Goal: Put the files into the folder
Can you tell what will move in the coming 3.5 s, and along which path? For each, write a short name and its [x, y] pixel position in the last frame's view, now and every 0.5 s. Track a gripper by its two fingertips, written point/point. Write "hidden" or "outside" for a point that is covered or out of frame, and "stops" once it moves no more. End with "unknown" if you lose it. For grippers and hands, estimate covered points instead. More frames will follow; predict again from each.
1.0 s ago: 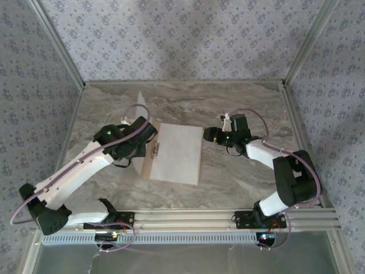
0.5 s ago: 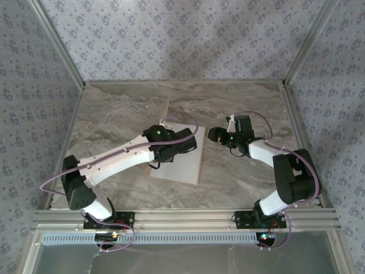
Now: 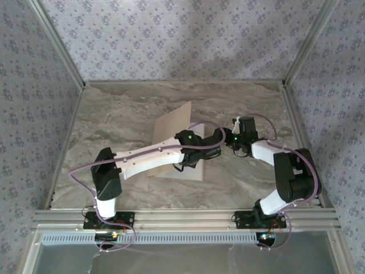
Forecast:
robot's left gripper: [180, 155]/[180, 155] [191, 155]/[196, 156] [203, 156]/[215, 159] [196, 141]/[215, 145] [148, 116]/[171, 115] [92, 142]/[114, 136] [98, 143]/[118, 139] [97, 134]/[117, 130]
robot's right gripper: [214, 135]/[224, 140] [218, 135]/[227, 141] [218, 134]/[227, 141] [221, 131]/[230, 138] [238, 122]/[255, 129] [253, 132]/[273, 139] [246, 134]/[265, 136] [242, 129]/[262, 130]

